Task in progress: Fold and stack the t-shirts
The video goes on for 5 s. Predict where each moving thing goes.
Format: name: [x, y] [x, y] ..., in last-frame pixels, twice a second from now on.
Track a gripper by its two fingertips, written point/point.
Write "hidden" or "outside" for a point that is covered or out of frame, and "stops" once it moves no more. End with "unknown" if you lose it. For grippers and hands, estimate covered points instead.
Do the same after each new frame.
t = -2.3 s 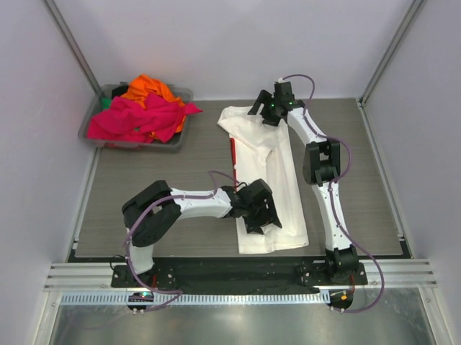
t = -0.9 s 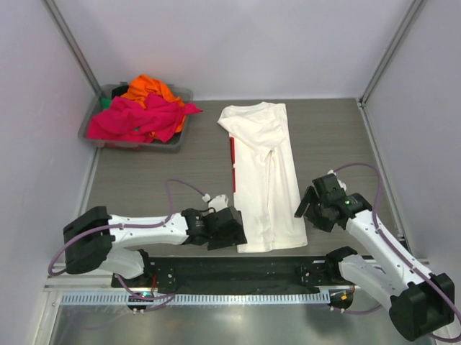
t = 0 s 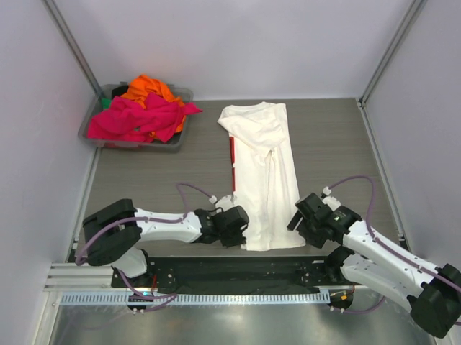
white t-shirt with red Coca-Cola print: [264, 177] [257, 176] [256, 178] [257, 167] [256, 153] stops
robot's left gripper: [243, 240]/[244, 240] [226, 239]/[226, 239] [227, 241]/[227, 241] [233, 207]/[233, 207] [230, 172]/[230, 172] [231, 158]/[232, 158] [226, 151]/[236, 147] [209, 149]/[223, 141] [193, 180]/[208, 172] [188, 188]/[203, 181] [209, 187]/[223, 181]
robot's right gripper: [289, 229]/[306, 240] [281, 236]/[295, 245] [284, 244]/[284, 244] [287, 209]/[287, 209] [291, 174]/[291, 174] [289, 161]/[289, 161] [278, 142]/[293, 149] [257, 147]/[273, 152] [246, 172]/[260, 173] [256, 128]/[269, 130] [288, 184]/[305, 190]

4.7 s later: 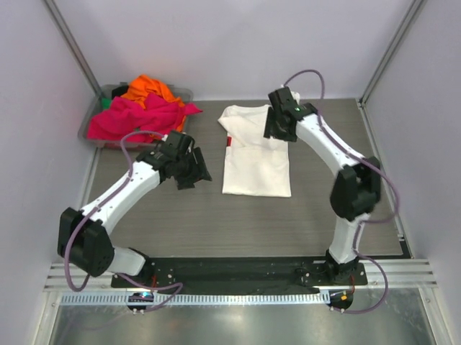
white t-shirt with red Coca-Cola print: [256, 151] [256, 151] [256, 151] [256, 151] [257, 163] [250, 176] [246, 173] [244, 167] [247, 164] [254, 163] [255, 163]
robot's left gripper: [196, 185]/[211, 179] [214, 187]/[227, 182] [219, 194]/[230, 189] [228, 191]/[228, 191] [224, 199]/[224, 199] [215, 205]/[216, 205] [212, 169]/[213, 169] [215, 139]/[216, 139] [221, 134]/[223, 133] [215, 117]/[226, 106] [192, 152]/[206, 142]
robot's right gripper: [270, 137]/[285, 139] [288, 199]/[303, 206] [285, 193]/[295, 198] [286, 192]/[289, 194] [289, 204]/[289, 204] [294, 214]/[294, 214] [292, 181]/[292, 181] [287, 150]/[287, 150] [287, 151]/[287, 151] [293, 154]/[310, 166] [243, 152]/[263, 153]

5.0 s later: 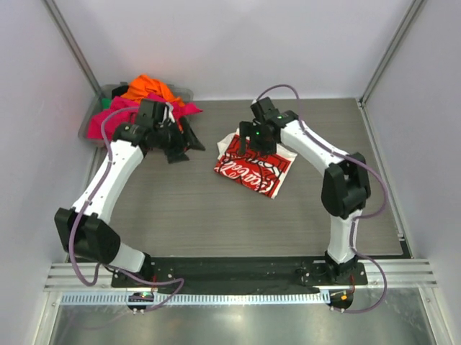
white t-shirt with red Coca-Cola print: [255, 163] [273, 152] [302, 134] [325, 121] [321, 119] [317, 118] [317, 118] [317, 118] [319, 119] [323, 121] [328, 122]
robot's left gripper: [190, 157]/[204, 148] [167, 189]/[183, 181] [158, 205]/[175, 199] [155, 202]/[174, 196] stops
robot's right gripper: [241, 153]/[261, 155] [235, 159]/[253, 160] [286, 118]/[298, 132] [327, 103]/[333, 119] [329, 97]/[333, 114] [309, 97]/[314, 115] [310, 89]/[318, 101] [305, 97]/[306, 100] [330, 107]/[330, 107] [345, 113]/[346, 113] [348, 83]/[353, 99]

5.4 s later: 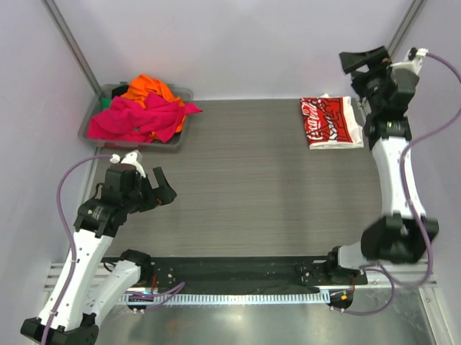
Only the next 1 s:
robot's right gripper: [343, 56]/[353, 73] [307, 170]/[321, 182] [305, 181]/[320, 194]

